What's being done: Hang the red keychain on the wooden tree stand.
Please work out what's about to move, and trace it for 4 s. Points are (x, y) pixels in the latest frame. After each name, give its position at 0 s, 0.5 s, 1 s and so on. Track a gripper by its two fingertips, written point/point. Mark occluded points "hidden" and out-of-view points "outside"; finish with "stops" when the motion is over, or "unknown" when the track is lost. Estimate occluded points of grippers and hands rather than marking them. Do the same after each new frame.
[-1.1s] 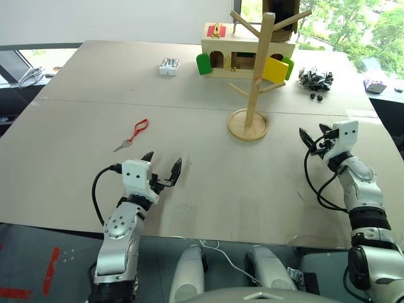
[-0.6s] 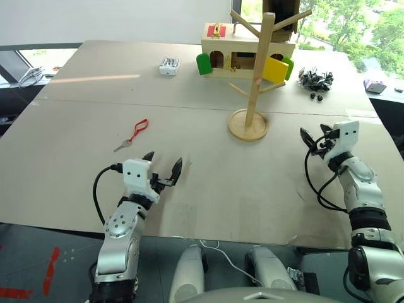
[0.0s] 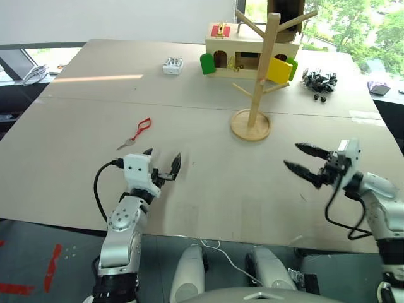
key with red loop: (136, 133) (137, 133) (137, 132) (137, 132) (148, 129) (199, 107) (223, 102) (247, 97) (258, 95)
left gripper: (152, 148)/(180, 153) (141, 135)/(167, 140) (131, 125)/(155, 132) (134, 128)/(154, 133) (151, 127)/(155, 129) (200, 107)/(203, 109) (223, 102)/(226, 104) (246, 98)/(250, 100) (256, 95)/(259, 97)
right gripper: (283, 161)/(295, 144) (282, 173)/(291, 151) (281, 174)/(289, 151) (281, 173)/(290, 150) (293, 163)/(303, 141) (352, 123)/(361, 99) (356, 127)/(365, 103) (361, 130)/(369, 107) (364, 132)/(372, 109)

